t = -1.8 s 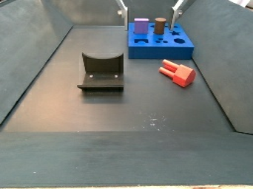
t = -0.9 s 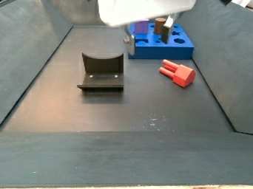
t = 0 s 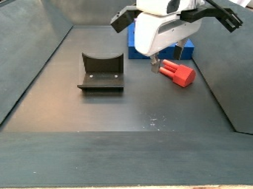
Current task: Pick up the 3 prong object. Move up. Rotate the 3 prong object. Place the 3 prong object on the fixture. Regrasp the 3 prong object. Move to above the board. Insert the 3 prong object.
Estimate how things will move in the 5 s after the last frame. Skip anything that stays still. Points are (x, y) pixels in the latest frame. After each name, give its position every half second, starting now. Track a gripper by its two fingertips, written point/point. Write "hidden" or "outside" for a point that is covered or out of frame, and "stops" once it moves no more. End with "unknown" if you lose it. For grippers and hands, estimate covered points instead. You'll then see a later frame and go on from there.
red three-prong object: (178, 73) (178, 73) (178, 73) (178, 73) (177, 73) (176, 71) (177, 65) (176, 64) (171, 67) stops
gripper: (157, 71)/(175, 59) (171, 79)/(187, 67) (173, 83)/(188, 71) (179, 83)/(186, 78) (180, 83)/(186, 78) (178, 83)/(184, 77) (178, 75)/(184, 70) (178, 69)/(185, 64) (166, 78)/(175, 73) (165, 77)/(177, 74) (164, 75)/(178, 76)

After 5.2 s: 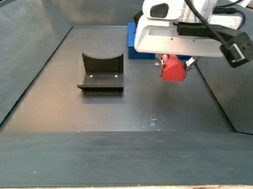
red three-prong object: (172, 67) (174, 67) (177, 68) (178, 69) (181, 70) (183, 72) (182, 73) (181, 74) (178, 74) (176, 80) (173, 85)
gripper: (164, 75)/(178, 76) (165, 74)/(178, 78) (166, 73)/(177, 79) (167, 72)/(175, 79) (169, 72)/(173, 80) (171, 72)/(171, 80) (174, 72)/(169, 79) (176, 73)/(166, 78) (177, 74)/(165, 77) (178, 75)/(164, 76) (177, 83)/(164, 83)

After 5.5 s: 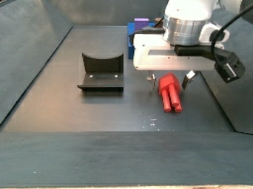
gripper: (182, 87)/(154, 87) (186, 75)/(156, 75) (191, 58)/(159, 59) (187, 59)/(161, 66) (182, 57)/(166, 69) (177, 56)/(172, 71) (172, 55)/(178, 72) (167, 55)/(183, 72) (163, 56)/(188, 71) (160, 58)/(191, 68) (158, 61)/(191, 65)

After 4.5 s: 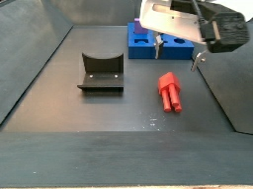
red three-prong object: (170, 91) (170, 91) (170, 91) (170, 91) (170, 91) (171, 88) (176, 75) (178, 63) (183, 43) (175, 23) (165, 7)
gripper: (160, 58)/(191, 68) (158, 61)/(191, 65) (158, 62)/(191, 64) (157, 74)/(188, 75) (155, 85)/(184, 86) (161, 88)/(174, 89) (164, 76)/(177, 76) (166, 63)/(180, 64) (170, 43)/(186, 44) (168, 25)/(185, 26) (150, 12)/(167, 15)

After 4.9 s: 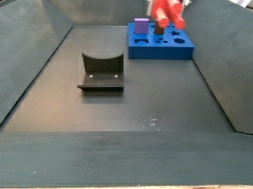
red three-prong object: (168, 8) (151, 3) (136, 1) (119, 15) (106, 20) (101, 22) (102, 41) (102, 53) (102, 64) (102, 66) (102, 66)
gripper: (153, 14)/(170, 17) (138, 6)/(155, 9) (125, 6)/(141, 8) (109, 18)/(125, 20) (98, 18)/(113, 19) (94, 17)/(109, 17) (95, 35)/(110, 35) (95, 57)/(108, 57) (95, 58)/(108, 58) (84, 47)/(114, 48) (80, 26)/(113, 26)

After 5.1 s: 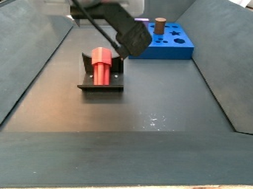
gripper: (80, 23)/(113, 23) (83, 5)/(115, 4) (82, 7)/(115, 5) (83, 8)/(116, 5) (83, 8)/(117, 6) (83, 6)/(118, 5) (83, 5)/(118, 3) (85, 14)/(120, 11) (89, 40)/(121, 37) (90, 57)/(120, 55) (90, 64)/(118, 62)

